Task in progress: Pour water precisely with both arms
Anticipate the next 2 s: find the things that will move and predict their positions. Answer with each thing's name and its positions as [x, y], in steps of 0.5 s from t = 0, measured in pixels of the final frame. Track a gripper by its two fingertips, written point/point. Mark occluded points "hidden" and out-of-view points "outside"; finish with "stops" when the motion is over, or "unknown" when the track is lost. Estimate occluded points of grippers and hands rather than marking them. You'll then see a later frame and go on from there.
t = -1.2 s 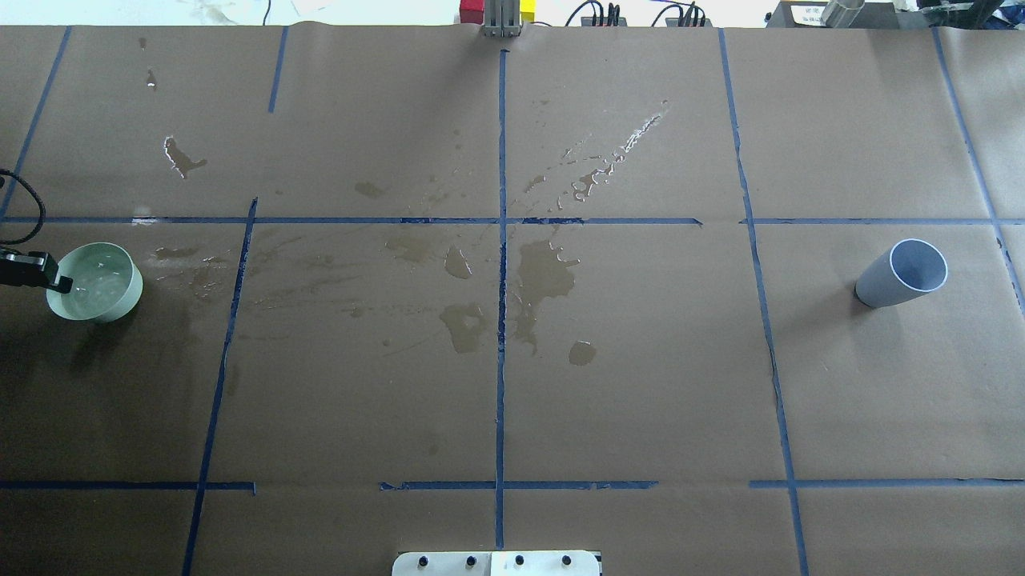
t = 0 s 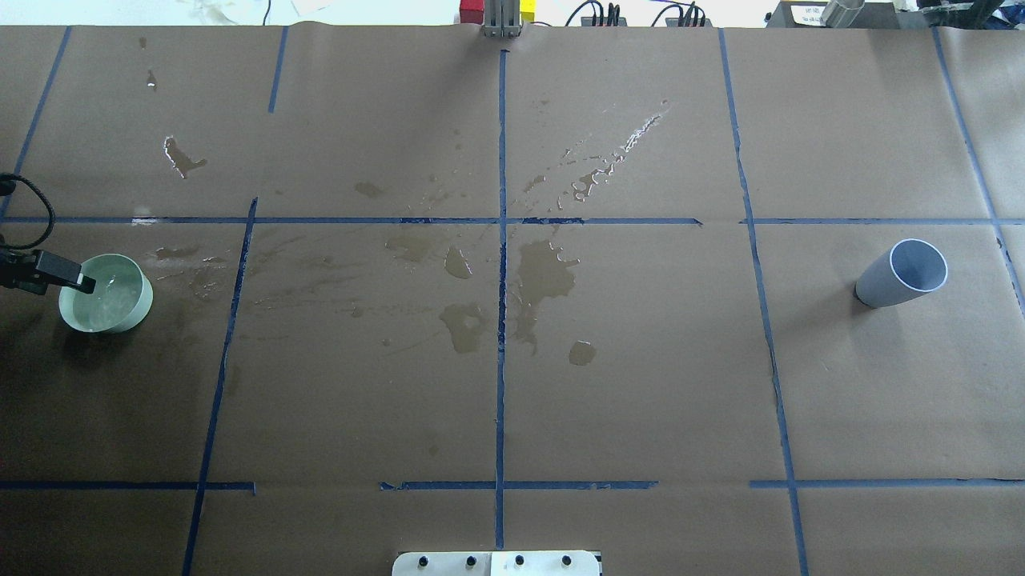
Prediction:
robot's left gripper: [35, 283]/[82, 283] outside/[28, 255] outside outside outside

